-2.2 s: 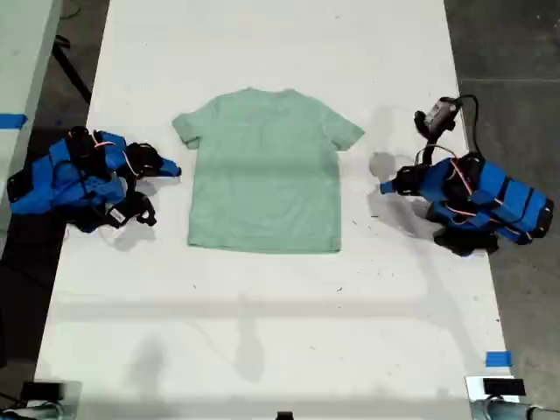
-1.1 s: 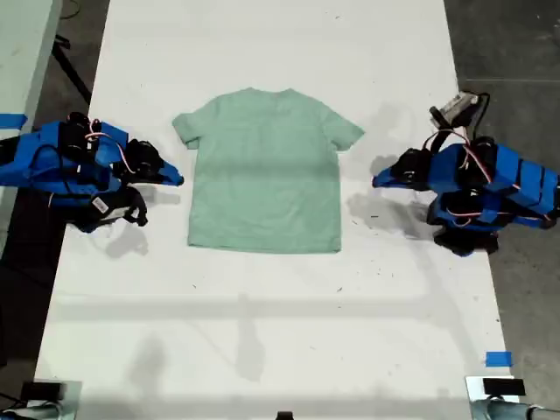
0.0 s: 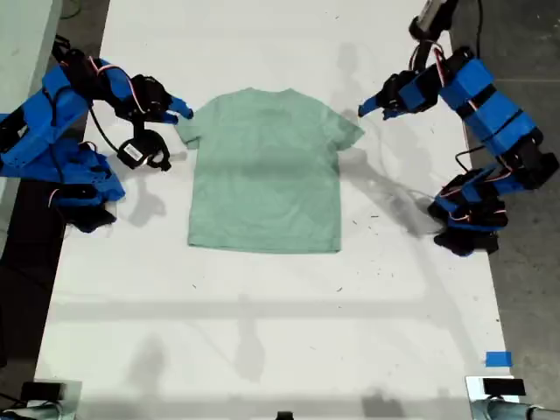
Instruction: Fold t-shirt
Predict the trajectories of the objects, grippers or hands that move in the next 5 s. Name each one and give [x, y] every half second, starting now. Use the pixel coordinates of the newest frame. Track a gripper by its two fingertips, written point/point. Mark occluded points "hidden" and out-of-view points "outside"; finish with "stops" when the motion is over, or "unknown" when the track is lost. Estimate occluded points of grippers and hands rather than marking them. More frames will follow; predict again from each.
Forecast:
mint green t-shirt: [266, 169] [266, 169] [266, 169] [274, 169] [281, 169] [276, 171] [275, 172] stops
robot's left gripper: [180, 122]/[189, 118] [180, 122]/[189, 118] [181, 125]/[190, 122] [181, 126]/[191, 122] [181, 128]/[191, 125] [184, 127]/[193, 124] [183, 130]/[193, 127] [183, 130]/[196, 126] [190, 116]/[207, 112] [194, 113]/[211, 112] [197, 114]/[200, 114]
robot's right gripper: [384, 116]/[367, 112] [377, 117]/[357, 117] [373, 127]/[354, 127] [370, 128]/[369, 128] [375, 116]/[374, 116] [314, 118]/[312, 118] [291, 135]/[275, 135] [327, 109]/[317, 108] [361, 146]/[353, 145] [364, 151]/[356, 150] [364, 153]/[356, 152]

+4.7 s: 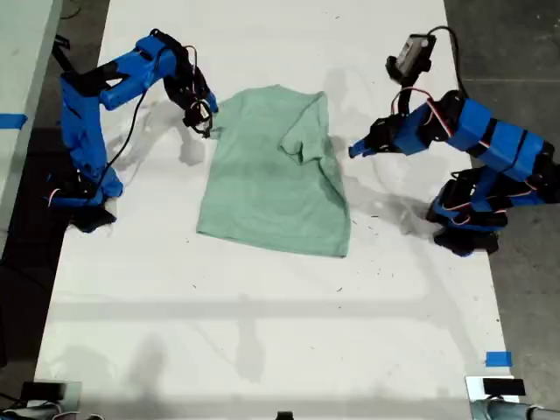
mint green t-shirt: [275, 172] [270, 169] [259, 161] [258, 162] [259, 164] [259, 164] [259, 164] [259, 164] [259, 164] [261, 163] [268, 164]
robot's left gripper: [197, 114]/[214, 113] [196, 111]/[198, 111] [213, 80]/[214, 80] [259, 111]/[260, 111] [259, 100]/[275, 99] [225, 119]/[242, 122] [210, 167]/[224, 172] [214, 176]/[228, 180] stops
robot's right gripper: [363, 152]/[355, 151] [364, 154]/[357, 153] [367, 157]/[360, 156] [368, 163]/[361, 162] [370, 173]/[362, 172] [360, 182]/[348, 184] [347, 188]/[334, 192] [345, 200]/[331, 204] [333, 194]/[319, 199] [334, 197]/[322, 201] [335, 197]/[335, 197]

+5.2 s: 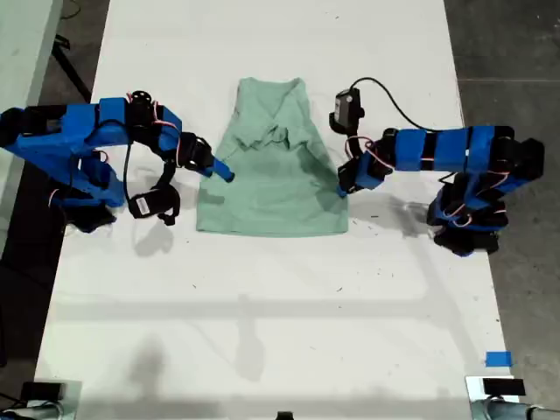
mint green t-shirt: [272, 165] [269, 165] [265, 166] [263, 166] [263, 166] [262, 166] [257, 166] [252, 167] [260, 167] [264, 167] [264, 167]
robot's left gripper: [214, 176]/[228, 180] [215, 175]/[230, 179] [214, 177]/[228, 181] [212, 178]/[226, 183] [195, 193]/[210, 196] [191, 198]/[207, 198] [196, 197]/[197, 197] [202, 180]/[202, 180] [248, 205]/[249, 205] [247, 178]/[267, 180] [196, 204]/[214, 210]
robot's right gripper: [344, 191]/[343, 192] [322, 190]/[321, 191] [287, 205]/[281, 207] [312, 171]/[296, 173] [363, 168]/[350, 168] [371, 170]/[362, 169] [371, 172]/[361, 171] [372, 173]/[363, 172] [369, 178]/[361, 177] [368, 180]/[360, 178] [358, 201]/[350, 201]

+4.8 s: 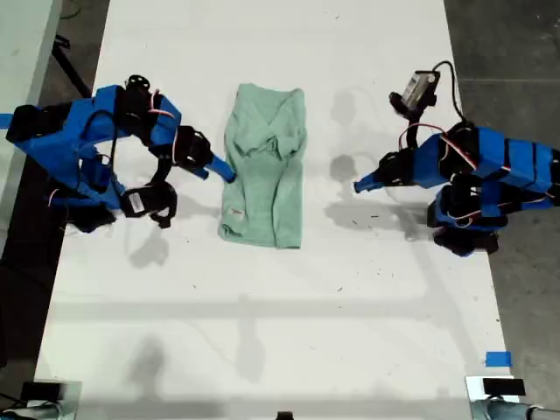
mint green t-shirt: [264, 167] [264, 167] [264, 167] [264, 167] [264, 168] [260, 173] [257, 177] stops
robot's left gripper: [210, 179]/[228, 183] [212, 223]/[229, 231] [213, 228]/[232, 237] [218, 226]/[237, 233] [225, 233]/[226, 234] [209, 265]/[210, 265] [209, 248]/[210, 249] [228, 174]/[229, 174] [213, 121]/[233, 122] [178, 118]/[194, 116] [178, 187]/[185, 184]
robot's right gripper: [367, 186]/[360, 186] [332, 214]/[319, 216] [304, 227]/[288, 231] [302, 236]/[287, 241] [297, 244]/[295, 244] [297, 277]/[295, 278] [289, 246]/[287, 247] [283, 177]/[281, 177] [304, 137]/[285, 139] [369, 129]/[356, 127] [387, 189]/[386, 189]

